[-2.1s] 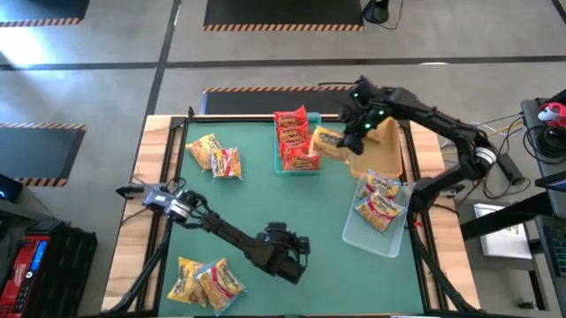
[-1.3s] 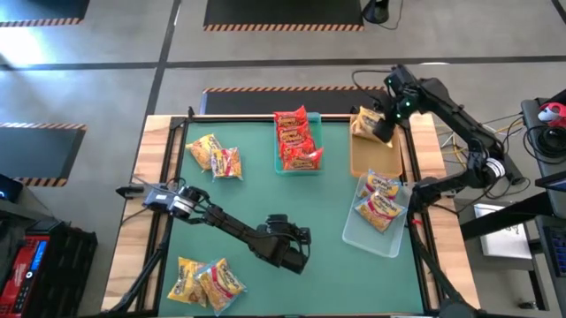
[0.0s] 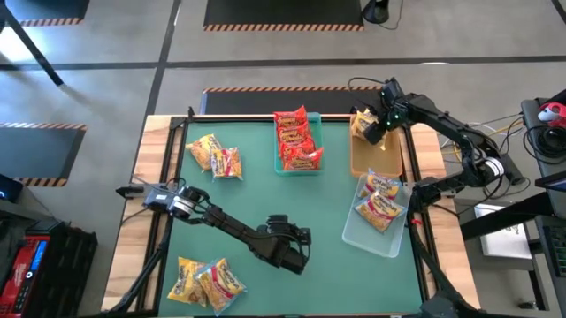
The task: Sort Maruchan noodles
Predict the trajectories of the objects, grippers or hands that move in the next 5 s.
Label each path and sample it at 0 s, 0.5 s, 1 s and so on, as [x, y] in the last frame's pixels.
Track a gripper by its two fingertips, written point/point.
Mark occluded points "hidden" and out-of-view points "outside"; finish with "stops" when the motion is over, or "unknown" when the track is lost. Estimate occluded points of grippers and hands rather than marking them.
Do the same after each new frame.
yellow noodle packet: [369, 129] [369, 129] [373, 137] [373, 149] stops
pink-striped Maruchan noodle packet: [226, 164] [226, 164] [226, 164] [226, 164] [226, 164] [226, 164] [226, 164] [231, 170] [239, 179] [247, 188] [252, 195]
robot's left gripper: [291, 223]/[295, 223] [291, 223]/[295, 223] [291, 223]/[295, 223] [285, 206]/[289, 206] [259, 192]/[262, 192] [235, 176]/[237, 176] [231, 163]/[233, 163] [235, 162]/[237, 162] [240, 172]/[242, 172] [243, 210]/[244, 212] [245, 195]/[247, 195]
robot's right gripper: [373, 129]/[378, 125] [373, 129]/[377, 126] [369, 115]/[378, 110] [345, 124]/[352, 118] [333, 131]/[339, 126] [328, 128]/[336, 124] [326, 131]/[335, 128] [329, 138]/[338, 135] [330, 141]/[339, 137] stops

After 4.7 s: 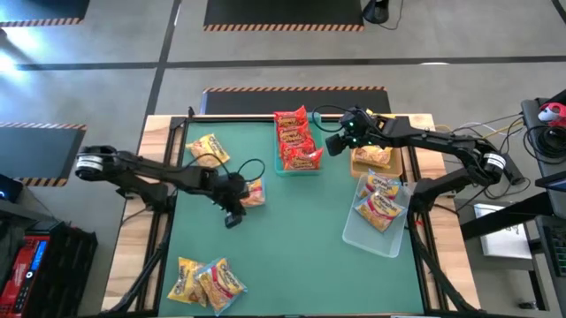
pink-striped Maruchan noodle packet: [250, 192] [254, 198] [257, 203] [258, 204] [256, 201] [259, 201] [260, 198] [267, 203] [274, 209] [281, 223] [283, 230]
robot's left gripper: [245, 213]/[245, 214] [247, 195]/[249, 196] [253, 218]/[254, 219] [255, 211]/[256, 212] [250, 215]/[251, 215] [250, 215]/[251, 216] [260, 208]/[261, 210] [257, 196]/[259, 197] [268, 205]/[270, 206] [280, 227]/[281, 229] [281, 240]/[282, 241]
robot's right gripper: [331, 142]/[339, 138] [331, 143]/[340, 139] [332, 143]/[340, 138] [332, 144]/[340, 138] [332, 144]/[340, 138] [313, 152]/[318, 145] [313, 153]/[318, 146] stops

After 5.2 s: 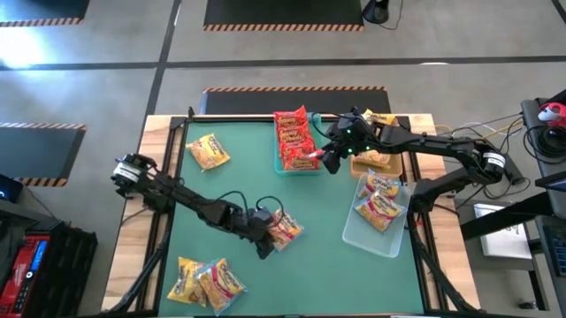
pink-striped Maruchan noodle packet: [283, 230] [286, 218] [300, 215] [303, 214] [304, 213] [302, 212] stops
robot's left gripper: [274, 239]/[275, 241] [271, 223]/[273, 225] [292, 230]/[293, 231] [295, 226]/[296, 227] [298, 220]/[299, 222] [296, 219]/[297, 221] stops
robot's right gripper: [317, 157]/[321, 149] [317, 157]/[321, 149] [317, 157]/[321, 149] [318, 155]/[324, 148] [318, 155]/[324, 148] [318, 155]/[324, 149] [316, 172]/[319, 166] [310, 193]/[313, 187] [305, 204]/[307, 198] [300, 210]/[302, 203] [300, 213]/[302, 209]

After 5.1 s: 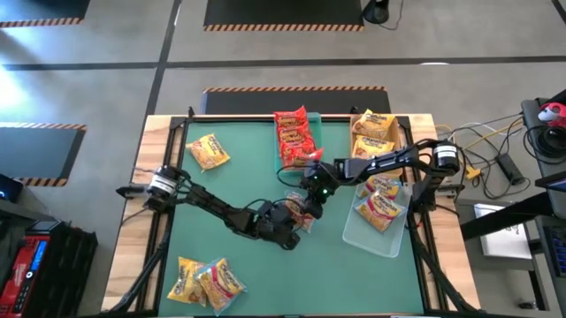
pink-striped Maruchan noodle packet: [298, 212] [299, 215] [320, 212] [346, 209] [374, 213] [378, 216] [373, 221] [369, 227] stops
robot's left gripper: [295, 219]/[296, 220] [295, 225]/[296, 227] [293, 228]/[294, 229] [281, 224]/[283, 225] [278, 221]/[280, 222] [280, 218]/[281, 219] [280, 217]/[282, 218] [280, 211]/[282, 211] [288, 232]/[290, 233] [267, 254]/[269, 256] [219, 287]/[221, 288]
robot's right gripper: [300, 213]/[301, 209] [301, 215]/[302, 212] [311, 210]/[312, 206] [349, 211]/[350, 207] [374, 212]/[376, 208] [381, 217]/[383, 212] [380, 211]/[383, 202] [378, 200]/[382, 191] [370, 189]/[373, 179] [360, 189]/[361, 178] [350, 190]/[354, 180]

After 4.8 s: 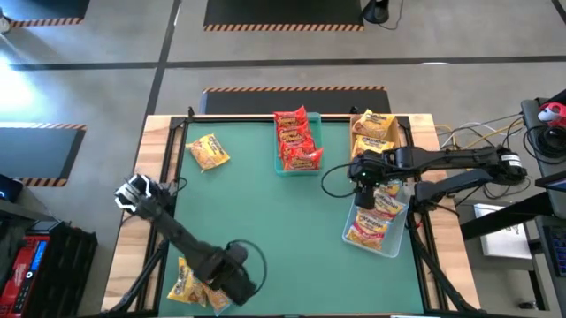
pink-striped Maruchan noodle packet: [219, 285] [219, 285] [237, 273] [268, 242] [294, 215] [299, 213] [297, 212] [295, 211] stops
robot's left gripper: [232, 276]/[234, 278] [208, 289]/[210, 290] [226, 281]/[228, 282] [258, 245]/[259, 246] [284, 216]/[286, 217] [296, 213]/[298, 214] [288, 217]/[289, 218] stops
robot's right gripper: [353, 190]/[355, 179] [342, 189]/[347, 180] [340, 188]/[344, 179] [337, 187]/[341, 178] [330, 187]/[335, 178] [322, 203]/[326, 195] [310, 209]/[316, 202] [310, 210]/[316, 203] [306, 209]/[313, 201] [296, 215]/[304, 208] [293, 216]/[301, 209]

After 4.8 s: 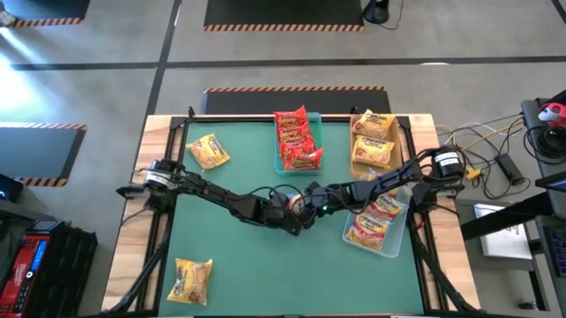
pink-striped Maruchan noodle packet: [293, 210] [292, 211] [291, 212] [291, 214] [308, 216] [346, 219] [366, 225] [371, 230] stops
robot's left gripper: [287, 221]/[288, 222] [288, 220]/[289, 221] [283, 224]/[284, 225] [277, 227]/[279, 228] [272, 229]/[274, 230] [271, 230]/[273, 231] [271, 230]/[273, 231] [271, 229]/[273, 230] [270, 227]/[272, 228] [265, 203]/[267, 203] [237, 163]/[239, 163]
robot's right gripper: [293, 216]/[301, 208] [294, 215]/[300, 209] [296, 214]/[299, 211] [297, 215]/[298, 213] [307, 225]/[308, 223] [346, 219]/[346, 216] [374, 221]/[374, 218] [374, 226]/[374, 223] [365, 217]/[365, 207] [342, 174]/[344, 164] [335, 171]/[337, 161]

